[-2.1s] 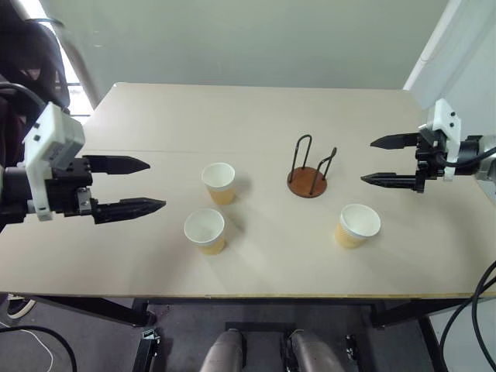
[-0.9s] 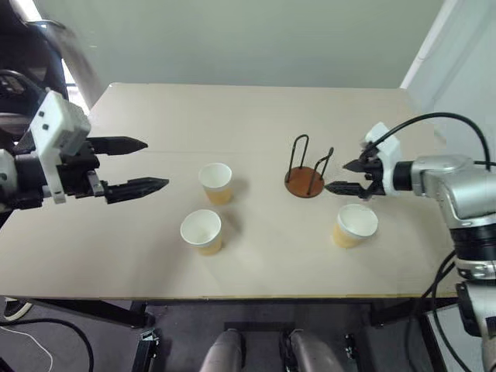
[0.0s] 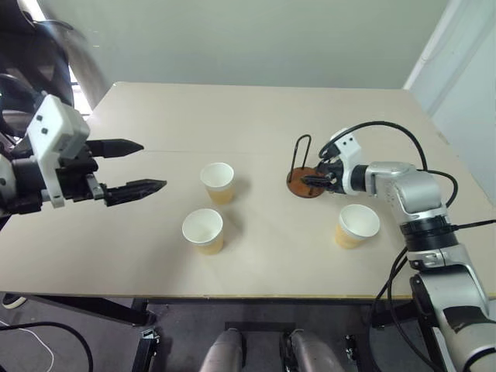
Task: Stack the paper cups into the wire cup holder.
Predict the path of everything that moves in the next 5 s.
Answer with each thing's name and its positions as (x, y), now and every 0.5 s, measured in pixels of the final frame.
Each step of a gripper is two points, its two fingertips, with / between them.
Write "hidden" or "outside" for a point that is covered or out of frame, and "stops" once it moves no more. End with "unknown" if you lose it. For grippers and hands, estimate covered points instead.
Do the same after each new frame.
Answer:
wire cup holder with wooden base: (308, 172) (299, 184) (277, 221) (272, 230) (269, 231) stops
yellow paper cup: (357, 226) (355, 226) (354, 226) (353, 226) (353, 226) (353, 226) (356, 227) (354, 226) (355, 226) (354, 224) (330, 193)
left gripper: (144, 148)/(167, 183) (144, 149)/(166, 184) (146, 152)/(167, 187) (148, 150)/(169, 185) (142, 142)/(165, 177) (152, 141)/(172, 177) (194, 154)/(201, 197) (196, 186)/(201, 229) (189, 185)/(197, 227) (186, 182)/(195, 223) (180, 192)/(188, 233)
right gripper: (314, 169)/(300, 179) (304, 182)/(301, 187) (289, 219)/(286, 224) (281, 229)/(280, 237) (286, 228)/(290, 249) (318, 216)/(331, 257) (367, 206)/(379, 247) (356, 208)/(368, 248) (355, 222)/(366, 259) (359, 230)/(357, 238) (343, 198)/(339, 209)

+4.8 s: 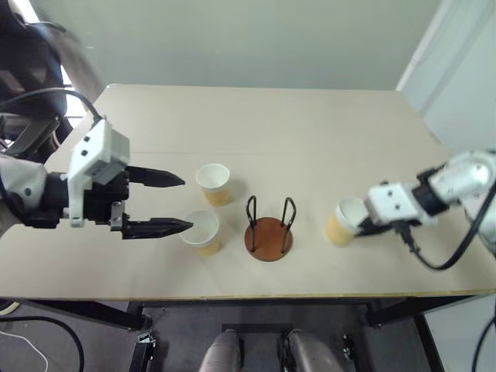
wire cup holder with wooden base: (269, 233) (269, 233) (252, 239) stops
yellow paper cup: (347, 222) (310, 160) (278, 184) (270, 174) (258, 192) (255, 201) (252, 219) (261, 229) stops
yellow paper cup: (200, 233) (200, 233) (197, 236) (197, 236) (197, 236) (197, 236) (198, 235) (206, 233) (200, 233) (201, 234) (212, 226)
left gripper: (185, 183)/(194, 225) (174, 202)/(181, 243) (171, 209)/(179, 253) (167, 211)/(177, 253) (170, 213)/(178, 258) (171, 215)/(178, 260) (171, 217)/(177, 263) (177, 231)/(177, 277) (197, 227)/(192, 268) (208, 233)/(205, 255) (216, 231)/(219, 242)
right gripper: (357, 226)/(354, 236) (326, 166)/(322, 179) (295, 191)/(294, 202) (289, 181)/(286, 194) (275, 196)/(273, 209) (270, 205)/(269, 216) (274, 198)/(286, 212) (322, 135)/(334, 170) (364, 142)/(370, 177) (369, 148)/(372, 181) (373, 149)/(374, 183)

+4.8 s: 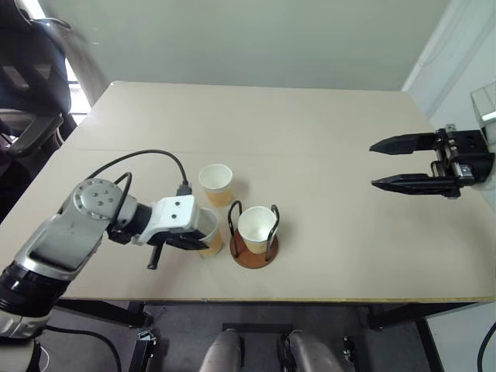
wire cup holder with wooden base: (254, 239) (257, 240) (260, 240) (262, 241) (263, 241) (265, 241) (265, 241) (264, 241) (266, 240) (270, 239) (270, 239)
yellow paper cup: (257, 229) (260, 230) (263, 231) (267, 232) (268, 232) (269, 232) (269, 232) (268, 231) (268, 231) (272, 230) (272, 230)
yellow paper cup: (202, 232) (227, 217) (252, 202) (272, 195) (271, 198) (271, 202) (270, 209) (268, 218) (268, 224) (273, 223) (273, 223)
yellow paper cup: (216, 184) (219, 185) (222, 186) (225, 186) (226, 186) (227, 186) (228, 186) (227, 186) (228, 185) (232, 184) (227, 184)
left gripper: (207, 238)/(210, 248) (229, 221)/(231, 233) (250, 205)/(253, 217) (267, 195)/(270, 208) (267, 199)/(269, 212) (267, 202)/(268, 216) (269, 209)/(265, 222) (277, 191)/(262, 214) (262, 166)/(246, 200) (226, 184)/(217, 211) (225, 191)/(222, 202)
right gripper: (369, 150)/(371, 183) (378, 149)/(378, 183) (387, 149)/(385, 183) (396, 149)/(392, 184) (403, 150)/(399, 187) (410, 152)/(406, 189) (414, 152)/(408, 190) (412, 151)/(405, 189) (408, 148)/(402, 185) (404, 145)/(399, 182) (403, 148)/(398, 185)

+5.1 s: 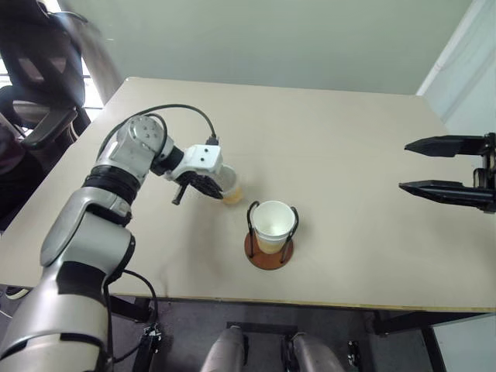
wire cup holder with wooden base: (270, 239) (270, 239) (272, 242) (271, 244) (271, 246) (272, 246) (269, 245) (267, 243) (267, 243) (262, 244) (259, 244)
yellow paper cup: (272, 230) (274, 230) (275, 232) (273, 234) (274, 236) (274, 236) (271, 235) (269, 234) (269, 234) (263, 235) (259, 235)
yellow paper cup: (273, 223) (274, 223) (276, 226) (274, 228) (275, 230) (275, 230) (272, 228) (270, 227) (270, 227) (264, 228) (259, 229)
yellow paper cup: (226, 184) (222, 175) (288, 135) (285, 173) (280, 197) (275, 200) (270, 205) (268, 208) (270, 213) (264, 222) (259, 222)
left gripper: (223, 191)/(223, 198) (219, 179)/(222, 186) (274, 137)/(277, 150) (273, 174)/(273, 186) (269, 197)/(267, 208) (265, 202)/(263, 212) (260, 207)/(258, 216) (259, 209)/(257, 219) (269, 204)/(253, 222) (250, 166)/(227, 202) (178, 133)/(177, 171)
right gripper: (404, 148)/(398, 185) (408, 151)/(404, 189) (452, 122)/(446, 167) (446, 126)/(437, 170) (441, 128)/(429, 173) (439, 131)/(427, 175) (442, 136)/(431, 179) (446, 142)/(435, 185) (448, 146)/(437, 189) (437, 145)/(427, 191) (415, 140)/(409, 188)

